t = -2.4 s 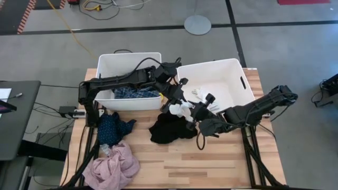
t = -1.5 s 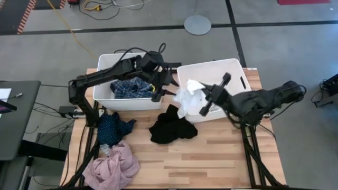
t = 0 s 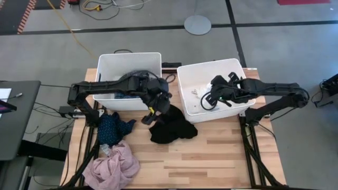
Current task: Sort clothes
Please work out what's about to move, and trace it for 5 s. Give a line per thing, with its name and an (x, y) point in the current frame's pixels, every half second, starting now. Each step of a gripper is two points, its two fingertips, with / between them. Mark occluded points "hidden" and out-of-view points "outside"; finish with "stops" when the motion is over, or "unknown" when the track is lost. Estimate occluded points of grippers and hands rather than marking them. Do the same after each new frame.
white cloth: (205, 99) (202, 104) (200, 106) stops
black garment: (172, 127) (172, 127) (172, 127) (172, 127) (172, 127) (171, 131) (170, 134) (168, 137) (167, 137) (169, 122) (170, 110)
robot's left gripper: (169, 116)/(163, 123) (165, 125)/(160, 131) (159, 129)/(155, 136) (158, 125)/(154, 133) (145, 125)/(143, 133) (141, 133)/(138, 141) (141, 135)/(137, 143) (142, 134)/(138, 142) (142, 133)/(139, 141) (140, 140)/(136, 149) (151, 129)/(149, 140)
robot's right gripper: (212, 85)/(214, 83) (209, 92)/(216, 85) (200, 107)/(204, 97) (188, 133)/(188, 122) (175, 136)/(174, 126) (171, 135)/(170, 126) (171, 138)/(171, 132) (171, 143)/(170, 142) (172, 137)/(172, 136) (177, 113)/(177, 112) (178, 102)/(178, 101)

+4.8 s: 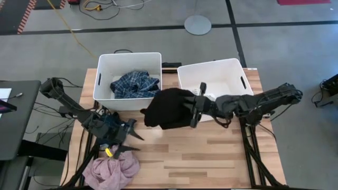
black garment: (168, 109) (170, 113) (166, 117) (165, 117) (163, 119) (158, 113) (149, 93) (149, 89) (152, 90) stops
robot's left gripper: (144, 140)/(141, 150) (156, 115)/(155, 131) (159, 114)/(153, 132) (164, 109)/(162, 127) (159, 111)/(159, 116) (150, 99)/(151, 103) (136, 75)/(137, 78) (128, 50)/(131, 52) (143, 55)/(144, 57) (142, 65)/(145, 70) (140, 69)/(143, 76)
robot's right gripper: (178, 102)/(178, 101) (178, 107)/(178, 106) (172, 110)/(173, 109) (166, 110)/(166, 109) (164, 110)/(164, 109) (163, 113)/(165, 102) (163, 113)/(166, 101) (166, 119)/(169, 107) (170, 128)/(173, 116) (175, 137)/(176, 125) (176, 140)/(177, 127)

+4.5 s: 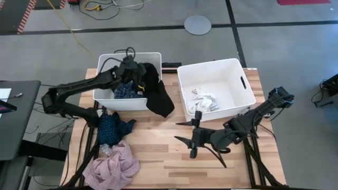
black garment: (155, 91) (154, 89) (152, 88) (152, 88) (152, 88) (152, 88) (152, 88) (152, 88) (152, 86) stops
robot's left gripper: (142, 65)/(145, 70) (140, 69)/(143, 76) (145, 87)/(144, 96) (153, 106)/(150, 113) (157, 104)/(153, 108) (159, 107)/(159, 107) (154, 114)/(154, 114) (156, 111)/(151, 115) (157, 104)/(154, 107) (156, 109)/(156, 109) (155, 109)/(155, 109)
robot's right gripper: (175, 137)/(176, 125) (176, 140)/(177, 127) (176, 140)/(178, 128) (178, 144)/(179, 132) (182, 150)/(182, 137) (183, 151)/(183, 139) (170, 144)/(171, 134) (160, 129)/(165, 123) (159, 117)/(164, 112) (161, 110)/(162, 109) (161, 113)/(161, 113)

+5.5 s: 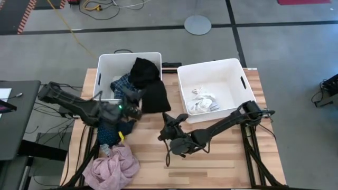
black garment: (150, 85) (146, 80) stops
robot's left gripper: (146, 90)/(146, 90) (131, 62)/(131, 62) (124, 67)/(124, 67) (123, 75)/(123, 76) (124, 78)/(124, 79) (124, 70)/(127, 77) (115, 78)/(116, 88) (109, 97)/(106, 106) (110, 96)/(107, 105) (130, 108)/(126, 116) (135, 132)/(130, 140)
robot's right gripper: (163, 113)/(164, 113) (163, 118)/(164, 118) (164, 122)/(165, 121) (163, 123)/(164, 122) (163, 127)/(163, 127) (152, 144)/(153, 139) (145, 157)/(143, 145) (141, 162)/(138, 151) (141, 160)/(139, 149) (141, 159)/(138, 147) (143, 157)/(141, 147)

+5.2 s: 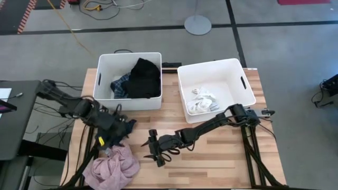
pink garment: (112, 167) (112, 167) (116, 168) (119, 168) (122, 168) (130, 165) (138, 162) (139, 161) (137, 160) (134, 160) (134, 158)
striped sock: (107, 150) hidden hidden hidden (120, 149) (123, 147) (127, 145) (129, 143) stops
robot's left gripper: (129, 138)/(123, 146) (121, 151)/(115, 163) (120, 153)/(115, 167) (124, 165)/(123, 167) (135, 160)/(134, 162) (141, 152)/(140, 154) (145, 153)/(144, 155) (148, 149)/(147, 151) (149, 148)/(149, 150) (150, 148)/(149, 150) (148, 147)/(147, 153)
robot's right gripper: (144, 158)/(142, 147) (145, 159)/(142, 149) (146, 161)/(143, 151) (149, 164)/(146, 153) (154, 168)/(151, 157) (155, 161)/(154, 150) (152, 153)/(152, 142) (152, 159)/(151, 147) (149, 165)/(147, 150) (142, 162)/(141, 153) (143, 156)/(142, 154)

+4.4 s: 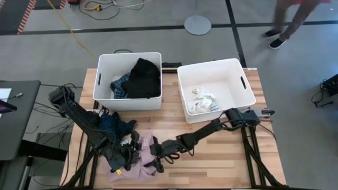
black garment: (144, 80) (144, 80) (144, 80) (144, 80) (144, 80) (144, 80) (144, 81) (144, 81) (145, 83) (147, 85) (150, 87)
pink garment: (134, 160) (134, 160) (136, 146) (145, 120) (150, 90) (148, 68) (145, 65) (142, 69) (141, 72) (144, 75) (148, 78)
white bin for colored clothes: (128, 81) (128, 81) (128, 81) (128, 81) (128, 81) (128, 81) (128, 81) (128, 81) (130, 82) (133, 83) (136, 85)
robot's left gripper: (150, 148)/(149, 150) (149, 148)/(148, 151) (138, 146)/(134, 160) (130, 141)/(127, 154) (133, 141)/(131, 154) (137, 140)/(139, 152) (142, 144)/(145, 156) stops
robot's right gripper: (143, 165)/(141, 153) (142, 157)/(142, 155) (145, 147)/(145, 145) (153, 126)/(153, 124) (156, 91)/(157, 89) (154, 66)/(155, 64) (147, 64)/(148, 62) (140, 72)/(141, 70) (143, 75)/(146, 69) (143, 81)/(147, 72) (156, 86)/(159, 77)

